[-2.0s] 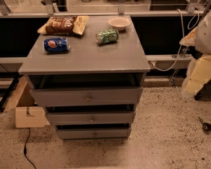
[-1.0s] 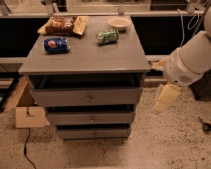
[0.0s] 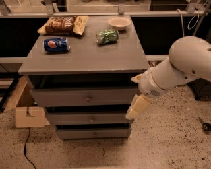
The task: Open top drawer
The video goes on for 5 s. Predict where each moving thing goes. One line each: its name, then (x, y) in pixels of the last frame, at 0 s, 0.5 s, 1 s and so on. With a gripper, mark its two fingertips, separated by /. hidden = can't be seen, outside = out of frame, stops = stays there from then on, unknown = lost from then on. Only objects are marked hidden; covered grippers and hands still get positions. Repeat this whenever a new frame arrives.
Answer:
grey top drawer: (87, 89) (87, 89) (87, 89) (87, 89) (87, 89) (87, 89) (87, 89) (87, 90) (87, 93) stops
robot gripper with yellow fingers: (131, 79)/(128, 119) (126, 82)/(126, 121) (124, 83)/(126, 120) (120, 83)/(124, 119) (114, 83)/(120, 117) (111, 83)/(117, 115) (108, 82)/(115, 113) (111, 85)/(114, 107) (114, 90)/(114, 102) stops

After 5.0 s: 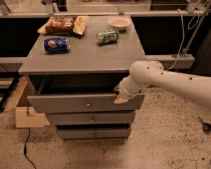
grey top drawer: (87, 93) (87, 93) (87, 93) (87, 93) (87, 93) (87, 98) (86, 102) (86, 103) (87, 103) (86, 105) (86, 105)
robot gripper with yellow fingers: (114, 90)/(114, 102) (114, 90)/(117, 106) (116, 88)/(123, 118) (117, 87)/(124, 119) (117, 90)/(122, 119) (118, 96)/(121, 112) (120, 103)/(121, 115) (121, 104)/(122, 115) (122, 105)/(123, 116) (122, 106)/(123, 117) (123, 106)/(124, 118)

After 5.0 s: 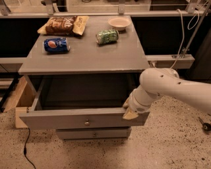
grey top drawer: (86, 105) (86, 105) (86, 106) (86, 107) (86, 107) (86, 107) (86, 108) (86, 112) stops
robot gripper with yellow fingers: (123, 106)/(124, 118) (123, 107)/(124, 118) (123, 108)/(124, 119) (125, 101)/(127, 130) (126, 100)/(128, 132) (128, 105)/(128, 129) (131, 110)/(131, 122) (133, 116)/(133, 128) (134, 118)/(134, 129) (135, 118)/(134, 130) (136, 114)/(135, 135)

